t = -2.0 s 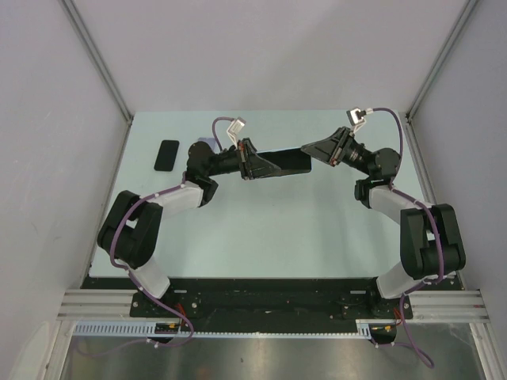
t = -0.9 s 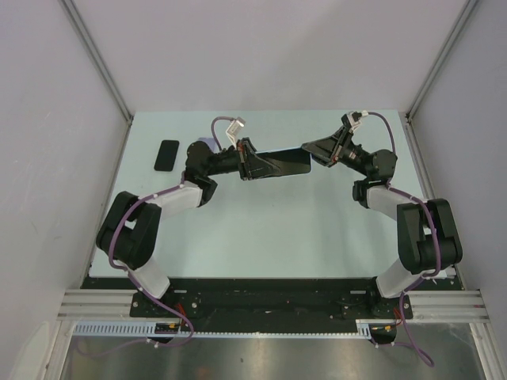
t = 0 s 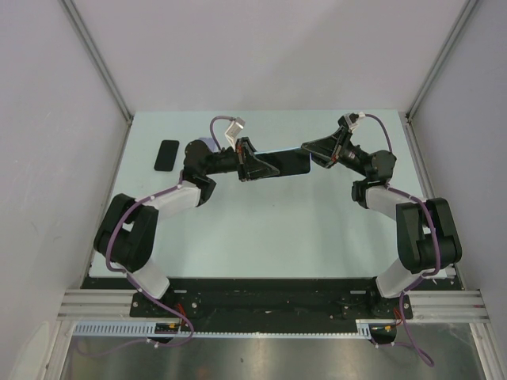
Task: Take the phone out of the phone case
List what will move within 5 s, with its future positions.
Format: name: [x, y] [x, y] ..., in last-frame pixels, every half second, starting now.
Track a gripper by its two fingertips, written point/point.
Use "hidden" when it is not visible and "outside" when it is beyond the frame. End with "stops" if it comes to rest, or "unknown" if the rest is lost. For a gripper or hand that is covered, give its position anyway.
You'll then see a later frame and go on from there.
black phone in light blue case: [281, 163] [282, 163] [283, 164] [285, 167] [286, 176] [285, 184] [277, 174] [273, 172] [272, 175] stops
robot's left gripper: [280, 170]/[280, 172] [281, 171]/[281, 172] [282, 171]/[282, 173] [283, 173]/[283, 175] [288, 208]/[286, 211] [280, 183]/[279, 186] [270, 170]/[270, 172] [270, 179]/[269, 180] stops
robot's right gripper: [301, 144]/[300, 146] [302, 144]/[300, 146] [304, 143]/[302, 145] [306, 144]/[304, 147] [312, 137]/[312, 137] [320, 136]/[320, 136] [313, 146]/[316, 142] [299, 190]/[300, 182] [294, 195]/[293, 186] [292, 194]/[292, 190] [292, 197]/[292, 194]

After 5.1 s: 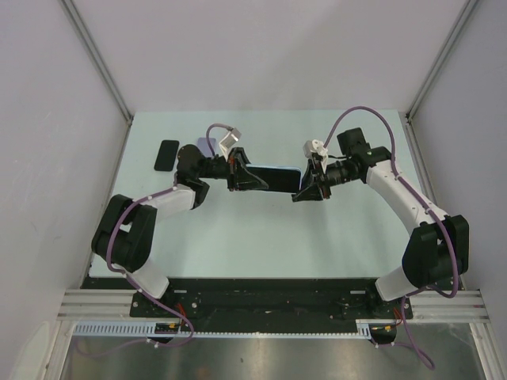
black phone in light blue case: [272, 178] [273, 180] [275, 184] [278, 188] [279, 191] [280, 192] [281, 195] [283, 187] [283, 181] [285, 181] [272, 184]
robot's left gripper: [269, 183]/[269, 185] [270, 186]/[269, 188] [272, 190]/[271, 191] [275, 194]/[274, 196] [275, 197]/[274, 199] [276, 198]/[275, 200] [277, 201]/[276, 202] [280, 193]/[279, 195] [282, 188]/[281, 190] [281, 187]/[281, 189] [270, 188]/[269, 190]
robot's right gripper: [292, 198]/[292, 195] [293, 201]/[292, 198] [294, 204]/[294, 201] [296, 209]/[296, 206] [296, 211]/[296, 207] [297, 212]/[296, 208] [298, 211]/[297, 208] [300, 200]/[300, 196] [299, 192]/[299, 189] [303, 194]/[303, 185] [311, 187]/[312, 172]

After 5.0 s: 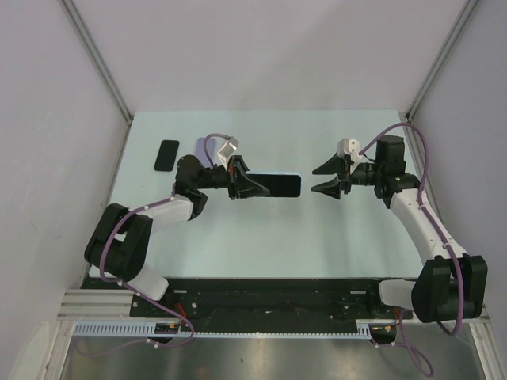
black phone in light blue case: [273, 184] [270, 180] [268, 176] [268, 175] [268, 175] [269, 176] [271, 177] [272, 177] [274, 187] [278, 214] [273, 195]
robot's left gripper: [270, 189]/[270, 190] [268, 184]/[268, 186] [265, 179]/[266, 181] [265, 179]/[265, 181] [266, 180]/[266, 182] [267, 181]/[267, 183] [270, 183]/[270, 185] [270, 185]/[270, 187] [273, 190]/[273, 192] [274, 218]/[273, 221] [268, 197]/[267, 199]
robot's right gripper: [311, 187]/[312, 172] [305, 161]/[308, 153] [293, 162]/[294, 156] [291, 159]/[292, 155] [290, 158]/[290, 157] [292, 157]/[291, 157] [294, 158]/[294, 158] [295, 158]/[294, 159] [297, 157]/[296, 158] [301, 150]/[300, 152] [308, 153]/[308, 152]

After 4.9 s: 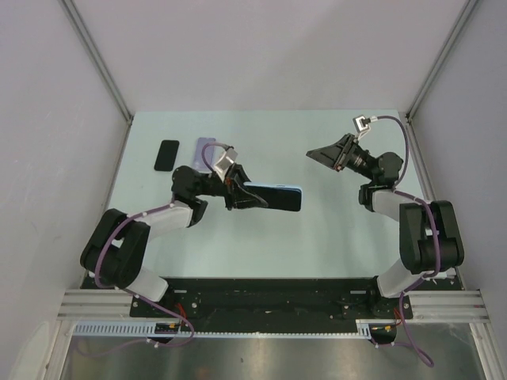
black phone in light blue case: [273, 197] [269, 187] [268, 184] [268, 183] [268, 182] [267, 182] [266, 181] [265, 180] [265, 183] [266, 187] [266, 188]
robot's left gripper: [269, 200]/[268, 202] [266, 191]/[265, 193] [264, 187]/[264, 189] [264, 187]/[264, 188] [264, 187]/[264, 189] [264, 187]/[264, 189] [263, 186]/[263, 187] [262, 185]/[262, 186] [263, 189]/[263, 190] stops
robot's right gripper: [308, 152]/[308, 151] [303, 170]/[302, 166] [300, 181]/[298, 174] [297, 182]/[296, 177] [296, 180]/[295, 176] [295, 179]/[295, 174] [293, 177]/[294, 169] [287, 174]/[289, 167] [285, 182]/[286, 173] [283, 188]/[282, 179] [281, 188]/[280, 179]

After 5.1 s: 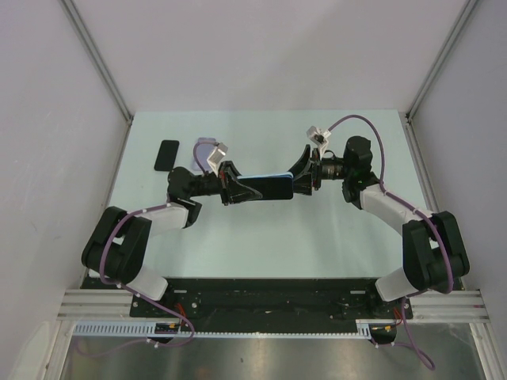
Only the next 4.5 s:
robot's left gripper: [262, 191]/[262, 193] [262, 191]/[262, 193] [262, 192]/[261, 194] [261, 193]/[261, 194] [262, 192]/[261, 194] [262, 192]/[262, 193] [262, 186]/[262, 193] [261, 177]/[262, 194] [258, 172]/[260, 188] [246, 159]/[251, 180]
robot's right gripper: [280, 188]/[280, 179] [279, 188]/[279, 179] [276, 190]/[276, 181] [274, 191]/[273, 183] [271, 191]/[271, 187] [270, 190]/[270, 189] [268, 193]/[268, 192] [268, 194]/[268, 193] [271, 191]/[270, 190] [271, 189]/[271, 188]

